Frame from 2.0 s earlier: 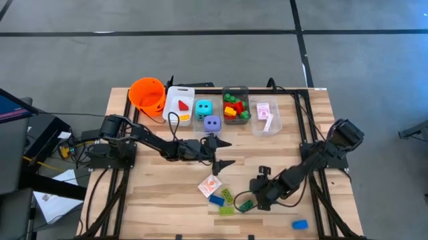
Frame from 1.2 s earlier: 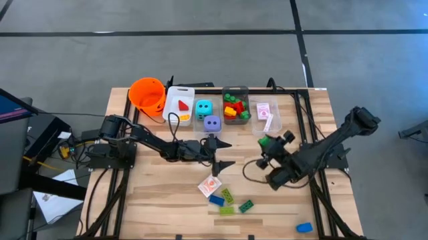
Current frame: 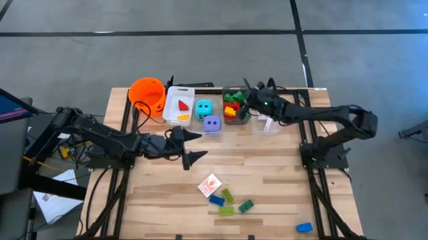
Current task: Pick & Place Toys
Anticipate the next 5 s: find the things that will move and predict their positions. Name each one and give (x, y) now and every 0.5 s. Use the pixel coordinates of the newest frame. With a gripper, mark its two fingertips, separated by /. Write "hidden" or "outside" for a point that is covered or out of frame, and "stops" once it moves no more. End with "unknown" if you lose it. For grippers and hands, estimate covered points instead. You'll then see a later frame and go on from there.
dark green brick: (246, 206) (246, 206) (246, 206) (246, 206) (246, 206) (246, 206) (246, 205) (244, 203) (243, 201) (242, 199) (239, 198)
robot's left gripper: (202, 136)/(208, 152) (202, 140)/(207, 156) (203, 135)/(208, 152) (204, 125)/(210, 142) stops
robot's right gripper: (234, 96)/(238, 91) (228, 98)/(238, 87) (240, 152)/(240, 137) (249, 197)/(244, 182) (248, 209)/(241, 195) (248, 210)/(241, 196) (249, 209)/(242, 194) (246, 204)/(240, 190) (245, 202)/(239, 187) (247, 201)/(242, 190) (243, 200)/(240, 194)

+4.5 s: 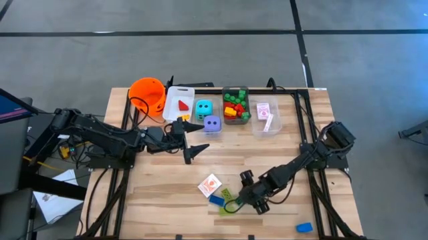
dark green brick: (242, 199) (239, 198) (237, 197) (233, 172) (229, 147) (230, 141) (227, 140) (225, 139) (224, 139) (222, 134) (205, 121)
curved lime green brick: (227, 195) (226, 194) (225, 192) (225, 181) (225, 170) stops
robot's left gripper: (205, 127)/(210, 145) (205, 127)/(210, 144) (205, 127)/(210, 144) (205, 128)/(210, 144) (204, 131)/(209, 147) (206, 131)/(212, 146) (212, 129)/(218, 143) (220, 131)/(226, 145) (221, 132)/(226, 142) (223, 135)/(224, 138) (207, 121)/(209, 123)
robot's right gripper: (247, 201)/(242, 190) (243, 200)/(240, 194) (242, 197)/(239, 191) (234, 181)/(232, 176) (234, 150)/(234, 145) (234, 143)/(236, 139) (232, 142)/(234, 138) (228, 142)/(230, 138) (228, 143)/(230, 138) (228, 142)/(231, 137) (226, 146)/(229, 140)

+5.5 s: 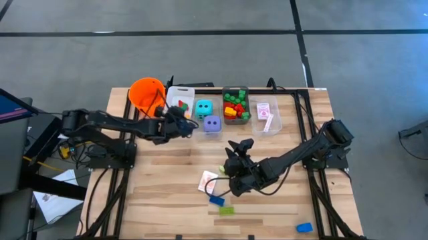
dark green brick: (183, 108) (176, 112) (174, 112) stops
robot's left gripper: (181, 109)/(185, 111) (172, 110)/(182, 114) (199, 123)/(206, 132) (205, 119)/(211, 130) (206, 116)/(212, 126) (205, 120)/(211, 130) stops
robot's right gripper: (226, 147)/(229, 141) (225, 147)/(228, 141) (229, 168)/(229, 160) (242, 166)/(245, 159) (235, 179)/(236, 171) (229, 173)/(230, 164) (230, 174)/(231, 163) (230, 179)/(230, 167) (230, 174)/(231, 162) stops

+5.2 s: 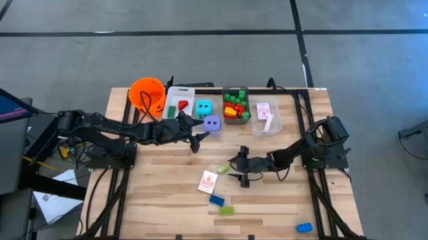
curved lime green brick: (223, 169) (223, 169) (223, 169) (223, 170) (223, 171) (229, 165) (234, 157) (233, 150) stops
robot's left gripper: (204, 122)/(210, 133) (204, 122)/(210, 133) (204, 122)/(210, 133) (204, 122)/(210, 133) (204, 123)/(210, 133) (204, 122)/(210, 133) (207, 127)/(212, 137) (212, 134)/(215, 141) (216, 139)/(219, 146) (225, 144)/(226, 150) (225, 145)/(227, 152)
robot's right gripper: (228, 173)/(228, 161) (227, 175)/(227, 163) (228, 178)/(227, 166) (221, 178)/(221, 167) (220, 178)/(220, 167) (222, 174)/(222, 170) (226, 158)/(227, 153) (226, 151)/(227, 146) stops

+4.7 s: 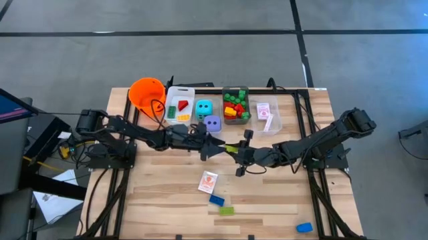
curved lime green brick: (231, 149) (231, 150) (231, 151) (231, 151) (231, 151) (231, 151) (229, 151) (220, 143) (199, 119) (179, 108) (182, 108)
robot's left gripper: (225, 144)/(227, 150) (225, 145)/(227, 151) (225, 146)/(227, 152) (226, 144)/(228, 150) (226, 144)/(228, 150) (227, 146)/(228, 149) (226, 147)/(227, 150) (217, 140)/(220, 143) (205, 115)/(209, 119) (176, 107)/(182, 110) (178, 107)/(185, 111)

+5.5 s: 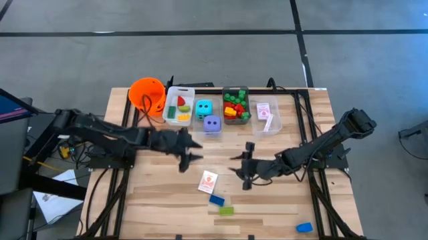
robot's left gripper: (203, 146)/(204, 155) (204, 147)/(207, 156) (205, 140)/(208, 148) (202, 157)/(204, 166) (208, 171)/(210, 179) stops
robot's right gripper: (228, 167)/(229, 159) (228, 186)/(227, 178) (216, 207)/(215, 199) (216, 210)/(217, 201) (216, 212)/(218, 196) (217, 208)/(220, 192) (218, 209)/(220, 194) (218, 210)/(220, 195) (219, 210)/(220, 196) (220, 206)/(221, 196) (219, 202)/(221, 196)

